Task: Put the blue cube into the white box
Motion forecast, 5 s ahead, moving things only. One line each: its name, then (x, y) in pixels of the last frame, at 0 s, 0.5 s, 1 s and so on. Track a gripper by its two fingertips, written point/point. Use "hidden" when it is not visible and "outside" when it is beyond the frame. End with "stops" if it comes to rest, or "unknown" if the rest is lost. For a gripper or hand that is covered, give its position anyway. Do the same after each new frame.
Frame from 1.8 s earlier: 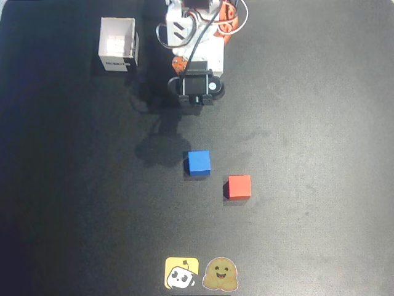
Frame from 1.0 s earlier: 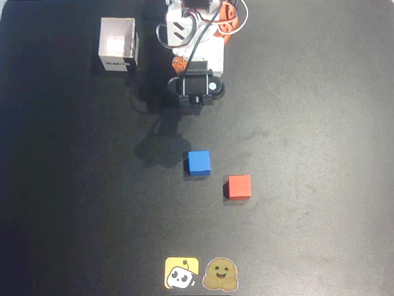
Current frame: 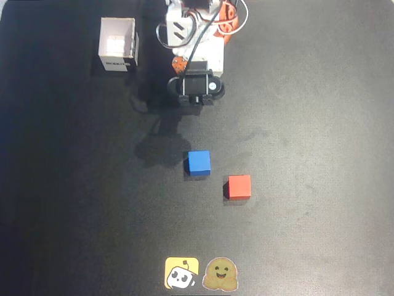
blue cube: (199, 163) (199, 163) (199, 163) hidden hidden (199, 163) (200, 163) (205, 161) (194, 151) (158, 119) (117, 65)
gripper: (196, 107)/(196, 107) (194, 117)/(194, 117) (185, 156)/(185, 156) (202, 168)/(202, 162) (208, 172)/(205, 151) (212, 177)/(206, 149) (212, 176)/(207, 148) (212, 174)/(209, 160) (207, 167)/(205, 153) (165, 145)/(167, 130) (111, 78)/(121, 65)

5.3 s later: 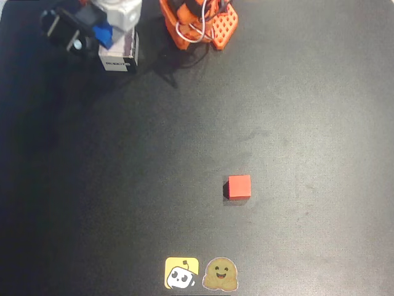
blue cube: (103, 35) (111, 28) (117, 34) hidden hidden hidden hidden (120, 44) stops
gripper: (100, 45)/(113, 35) (105, 35)/(118, 28) (114, 40)/(127, 33) (110, 42)/(126, 32) (104, 38)/(106, 38) (110, 74)/(110, 74) (168, 103)/(168, 103) (193, 100)/(193, 100) (196, 103)/(196, 103) (193, 107)/(193, 107) (192, 107)/(192, 107)

